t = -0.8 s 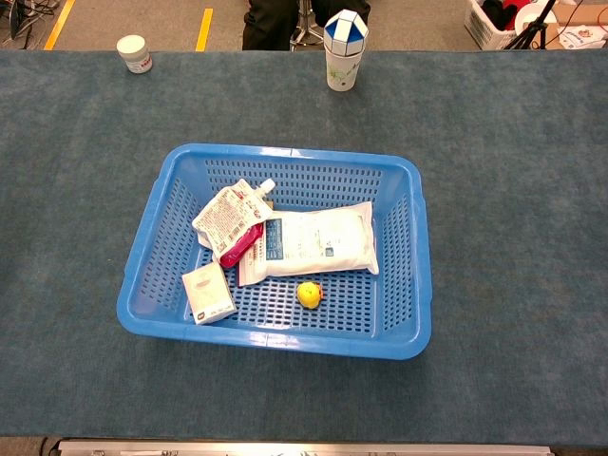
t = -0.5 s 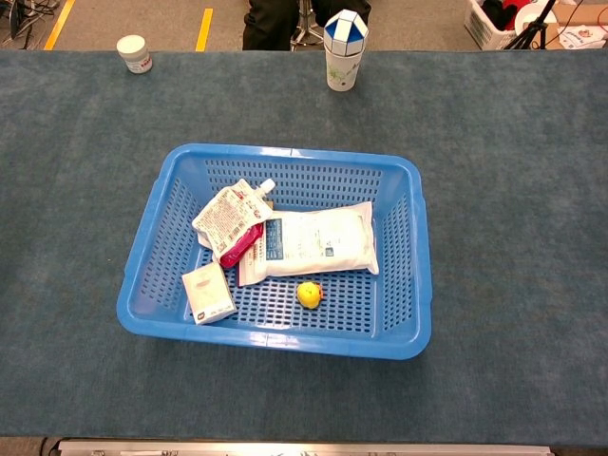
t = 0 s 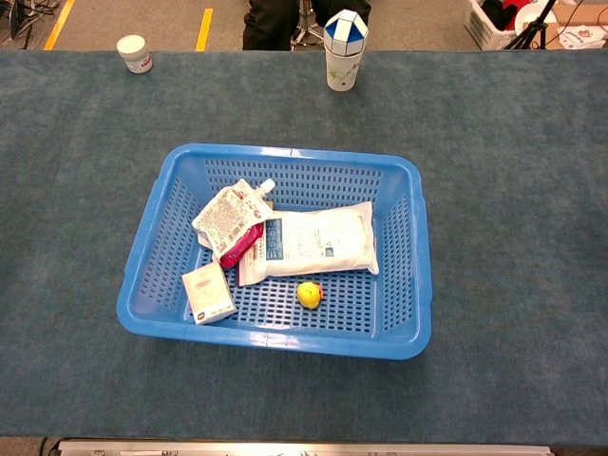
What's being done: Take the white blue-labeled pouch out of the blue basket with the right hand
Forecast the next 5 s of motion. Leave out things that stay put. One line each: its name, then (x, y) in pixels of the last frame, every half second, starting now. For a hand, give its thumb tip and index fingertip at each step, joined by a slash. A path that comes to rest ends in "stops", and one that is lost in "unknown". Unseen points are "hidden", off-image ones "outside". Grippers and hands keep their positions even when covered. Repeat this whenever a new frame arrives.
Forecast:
white blue-labeled pouch: (310, 243) (310, 243) (310, 243) (310, 243) (310, 243) (307, 247) (296, 255) (293, 261) (295, 261) (292, 253) (323, 184)
white spouted pouch: (231, 217) (231, 217) (231, 217) (231, 217) (231, 217) (231, 217) (224, 221) (221, 224) (221, 222) (214, 211) (229, 226)
shiny magenta packet: (239, 241) (239, 241) (239, 241) (239, 241) (239, 241) (238, 242) (230, 247) (226, 249) (228, 247) (215, 239) (234, 244)
right robot hand: outside (523, 180)/(498, 93) (437, 225)/(392, 136) (366, 261)/(306, 173) (350, 265)/(292, 180) (329, 272)/(275, 192) (317, 284)/(260, 208) (316, 291)/(259, 216) (318, 285)/(268, 224) (314, 279)/(264, 218) (352, 218)/(298, 142)

